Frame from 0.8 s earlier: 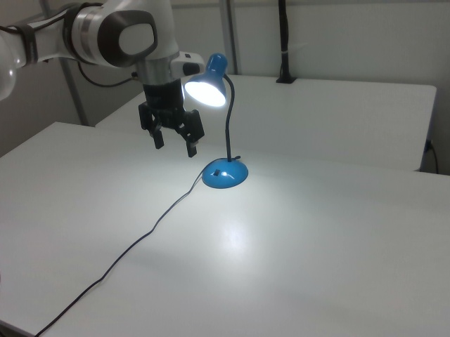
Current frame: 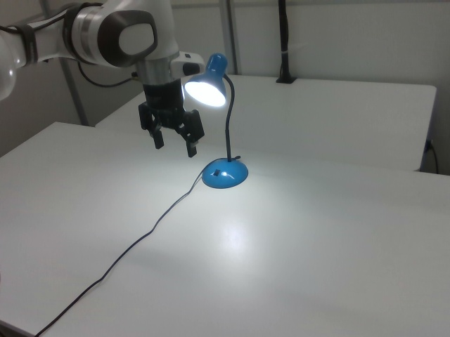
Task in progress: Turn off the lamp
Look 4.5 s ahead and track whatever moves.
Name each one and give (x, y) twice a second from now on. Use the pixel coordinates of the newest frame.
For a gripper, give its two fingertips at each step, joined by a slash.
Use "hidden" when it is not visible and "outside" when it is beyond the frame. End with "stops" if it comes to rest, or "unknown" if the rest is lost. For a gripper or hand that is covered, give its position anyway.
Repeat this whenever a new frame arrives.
gripper: (192, 155)/(162, 148) (191, 156)/(173, 152) (199, 154)/(199, 154) (215, 155)/(214, 155) (215, 165)/(215, 165) (218, 170)/(218, 170) (218, 174)/(218, 174) (218, 174)/(217, 174) (210, 176)/(210, 176) (182, 170)/(175, 169)

